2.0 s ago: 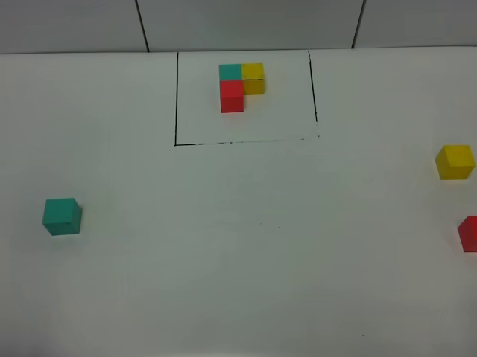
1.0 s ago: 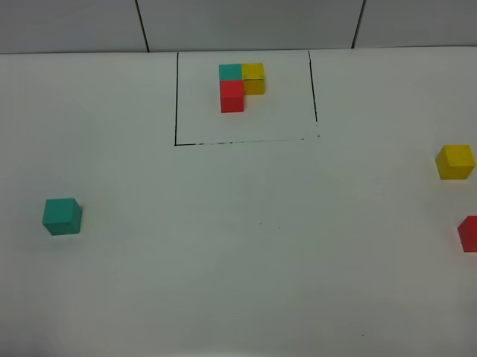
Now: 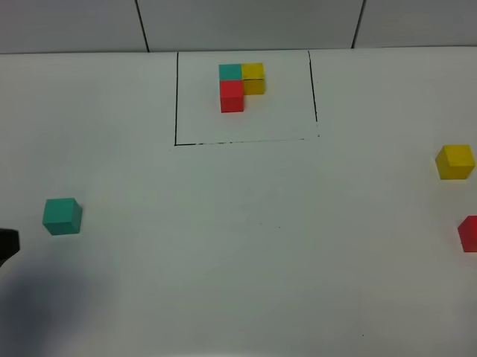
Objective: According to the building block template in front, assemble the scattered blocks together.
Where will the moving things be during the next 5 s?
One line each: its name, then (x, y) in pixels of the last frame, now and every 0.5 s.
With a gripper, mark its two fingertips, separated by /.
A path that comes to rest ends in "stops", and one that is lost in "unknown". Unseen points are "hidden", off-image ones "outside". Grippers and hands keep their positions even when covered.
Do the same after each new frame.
teal cube: (63, 216) (63, 216) (63, 216) (63, 216) (63, 216) (63, 216) (61, 217) (57, 218) (66, 221) (148, 185) (201, 171)
left gripper: (18, 248)/(0, 271) (62, 206)/(0, 212) (75, 213)/(4, 218) (79, 217)/(11, 222) (85, 223)/(20, 227) (85, 223)/(22, 229) (80, 224)/(27, 229) (73, 226)/(37, 228) (82, 229)/(45, 228) (164, 198)/(140, 188) (212, 186)/(192, 171)

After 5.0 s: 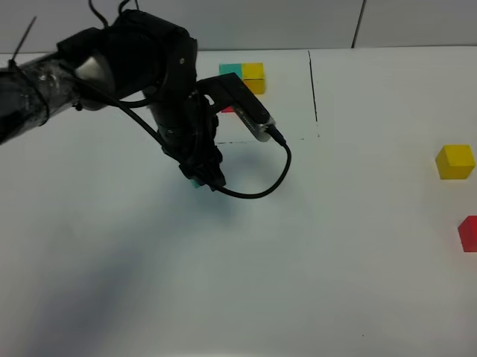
teal cube: (201, 171) (228, 180) (240, 181) (248, 176) (253, 176) stops
left gripper: (212, 186)/(192, 171) (237, 200)/(223, 177) (245, 205)/(237, 177) (251, 203)/(245, 172) (255, 202)/(251, 171) (257, 203)/(253, 172) (255, 205)/(253, 171) (253, 207)/(253, 170) (256, 199)/(255, 161) (257, 170)/(250, 138) (197, 118)/(181, 94)

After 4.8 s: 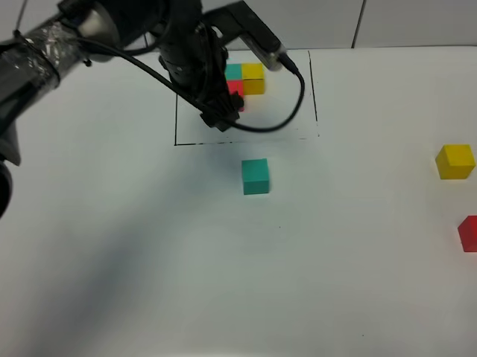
left gripper: (218, 129)/(215, 103) (164, 101)/(131, 81) (107, 89)/(52, 74) (48, 115)/(11, 107) (9, 143)/(0, 141) outside outside outside outside outside outside

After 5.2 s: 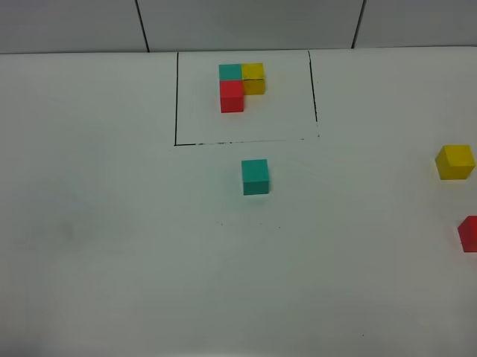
yellow cube: (455, 162) (455, 162) (455, 162) (455, 162) (455, 162) (455, 162) (455, 162) (456, 162) (453, 162) (404, 159) (345, 160)
right gripper: outside outside outside outside (456, 161)/(476, 163) (436, 152)/(476, 154) (435, 162)/(476, 163) (431, 171)/(476, 171) (436, 170)/(471, 167) (391, 174)/(415, 159) (343, 184)/(350, 157)

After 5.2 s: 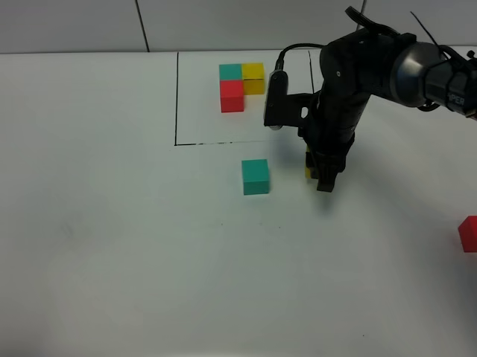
yellow cube: (319, 162) (302, 172) (286, 177) (279, 178) stops
right gripper: (324, 190)/(321, 158) (310, 196)/(305, 166) (295, 200)/(291, 170) (289, 203)/(285, 171) (289, 203)/(285, 172) (291, 203)/(285, 172) (289, 200)/(286, 164) (322, 177)/(330, 147) (388, 180)/(415, 155) (457, 217)/(474, 203) (464, 234)/(476, 230)

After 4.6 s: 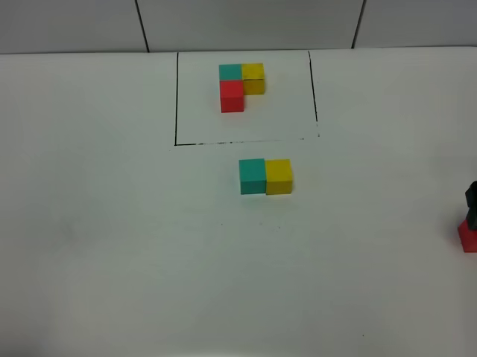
red cube: (473, 234) (473, 234) (473, 234) (471, 237) (375, 234) (293, 226) (251, 215) (253, 211) (254, 209) stops
right gripper: (471, 228)/(476, 219) (462, 236)/(476, 234) (455, 249)/(476, 248) (460, 250)/(476, 246) (358, 246)/(388, 245) (275, 238)/(311, 237) (234, 228)/(269, 225) (236, 225)/(270, 223) stops

